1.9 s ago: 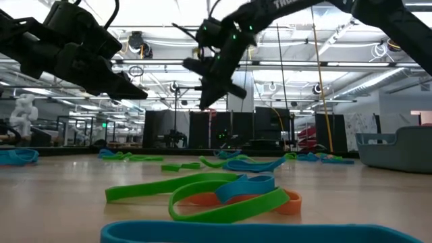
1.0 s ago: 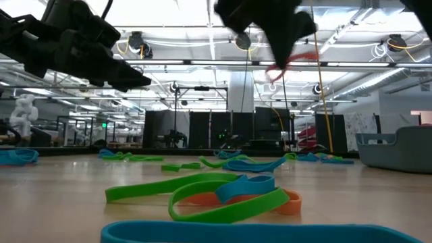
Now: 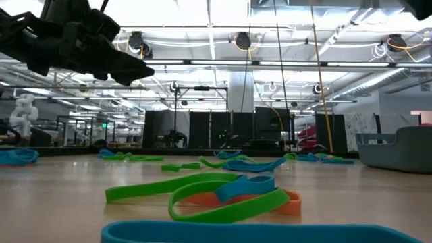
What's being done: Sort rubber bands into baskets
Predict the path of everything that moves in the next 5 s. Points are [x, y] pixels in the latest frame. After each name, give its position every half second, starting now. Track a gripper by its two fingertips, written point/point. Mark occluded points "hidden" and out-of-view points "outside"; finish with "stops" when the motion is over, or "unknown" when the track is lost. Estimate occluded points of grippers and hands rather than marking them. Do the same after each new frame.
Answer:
robot's left gripper: [153, 71]/[144, 65] [150, 78]/[141, 72] [150, 79]/[141, 73] [150, 79]/[141, 72] [151, 75]/[142, 68] [150, 86]/[140, 79] [153, 84]/[143, 79] [152, 86]/[142, 81] [149, 92]/[139, 87] stops
robot's right gripper: outside outside outside outside [284, 89]/[294, 93] [236, 96]/[242, 99] [231, 126]/[237, 129] [226, 147]/[232, 150] [227, 144]/[232, 145] [231, 155]/[235, 156] [236, 159]/[238, 159]

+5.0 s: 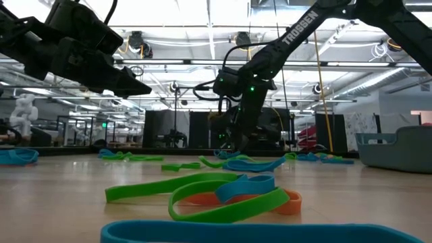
orange rubber band: hidden [231, 133] [240, 81] [252, 47] hidden hidden hidden hidden hidden hidden hidden
robot's left gripper: [150, 90]/[139, 86] [149, 90]/[139, 85] [148, 87]/[136, 81] [150, 81]/[138, 74] [153, 65]/[141, 58] [152, 49]/[137, 40] [140, 64]/[118, 56] [133, 69]/[110, 61] [117, 66]/[93, 56] [113, 57]/[87, 46] [116, 53]/[90, 43]
robot's right gripper: [236, 159]/[238, 159] [231, 136]/[231, 136] [243, 81]/[243, 81] [308, 12]/[308, 12] outside outside outside outside [378, 5]/[385, 28] [338, 157]/[335, 168] [296, 170]/[297, 177]

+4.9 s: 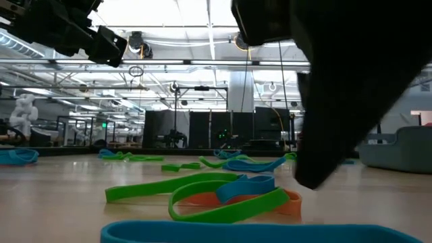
orange rubber band: [242, 201] [242, 201] [243, 202] [297, 203] [281, 133] [244, 76] [269, 175] [277, 201] [276, 201] [275, 202] [263, 128]
green rubber band: [228, 202] [228, 202] [229, 202] [281, 201] [270, 128] [234, 67] [245, 158] [252, 182] [252, 182] [252, 182] [248, 157]
green rubber band: [173, 186] [173, 186] [173, 186] [182, 190] [186, 196] stops
blue rubber band: [245, 188] [245, 188] [242, 190] [282, 191] [264, 154] [209, 168] [195, 179] stops
robot's left gripper: [116, 53]/[90, 43] [116, 53]/[90, 43] [116, 53]/[90, 43] [116, 53]/[90, 43] [117, 52]/[90, 42] [117, 53]/[90, 42] [116, 54]/[89, 44] [115, 55]/[88, 45] [115, 55]/[89, 45] [124, 86]/[107, 80] [124, 99]/[109, 93]
robot's right gripper: [305, 175]/[306, 180] [289, 168]/[290, 174] [301, 216]/[300, 213] [348, 209]/[347, 209] [359, 101]/[359, 102] [248, 22]/[250, 27] [277, 26]/[292, 55] [302, 63]/[278, 99] [307, 196]/[274, 189] [294, 194]/[281, 190] [266, 73]/[266, 73]

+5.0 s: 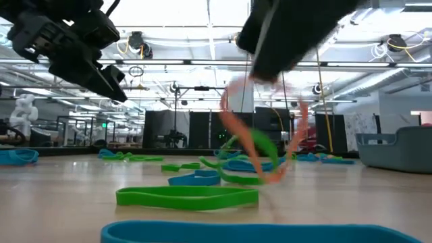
green rubber band: [248, 157] [272, 186] stops
blue rubber band: [18, 157] [18, 157] [18, 157] [18, 157] [18, 157] [18, 157] [18, 157] [18, 157] [19, 157] [25, 154] [33, 146]
robot's left gripper: [124, 99]/[109, 93] [117, 90]/[100, 82] [119, 93]/[106, 86] [118, 95]/[105, 88] [118, 95]/[105, 89] [119, 102]/[114, 96] [62, 127]/[60, 119] [8, 145]/[6, 141] [9, 160]/[3, 161] [12, 154]/[11, 155] [32, 133]/[32, 133]
robot's right gripper: [266, 73]/[266, 73] outside outside outside outside outside outside [272, 24]/[272, 25] [227, 27]/[227, 28] stops

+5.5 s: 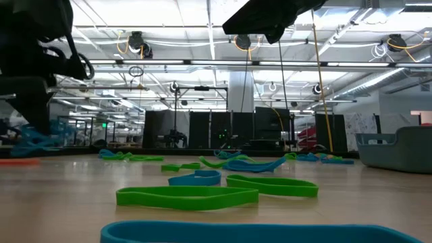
blue rubber band: [42, 138] [36, 149] [32, 156] stops
orange rubber band: [19, 162] [19, 162] [19, 162] [20, 162] [23, 160] [26, 158] [54, 120] [80, 81] [82, 74] [105, 75] [183, 67]
robot's left gripper: [46, 133]/[46, 134] [42, 138]/[40, 143] [36, 135]/[31, 139] [25, 143]/[14, 145] [25, 163]/[16, 166] [28, 162]/[28, 162] [82, 93]/[82, 93] [96, 60]/[96, 60] [92, 47]/[92, 47] [108, 61]/[105, 57] [117, 77]/[106, 67]
robot's right gripper: [224, 29]/[224, 30] [224, 27]/[224, 28] [224, 25]/[224, 27] [225, 25]/[225, 26] [225, 25]/[225, 26] [225, 25]/[225, 26] [188, 15]/[189, 16] [115, 30]/[122, 36] [100, 44]/[108, 50] [110, 61]/[110, 61] [158, 67]/[158, 67]

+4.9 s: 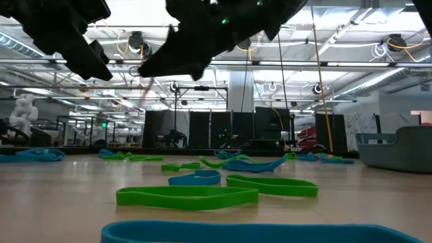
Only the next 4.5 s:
orange rubber band: [145, 78] [337, 26] hidden hidden hidden hidden hidden hidden hidden hidden
robot's left gripper: [110, 77]/[98, 65] [147, 50]/[139, 44] [153, 49]/[144, 42] [153, 43]/[142, 35] [151, 44]/[139, 37] [151, 44]/[138, 36] [154, 93]/[152, 92] [155, 96]/[153, 94] [151, 102]/[148, 99] [151, 102]/[148, 99]
robot's right gripper: [141, 69]/[141, 69] [280, 1]/[280, 1] outside outside outside outside [378, 47]/[393, 49] [322, 93]/[330, 92] [310, 141]/[318, 142] [311, 152]/[318, 152]

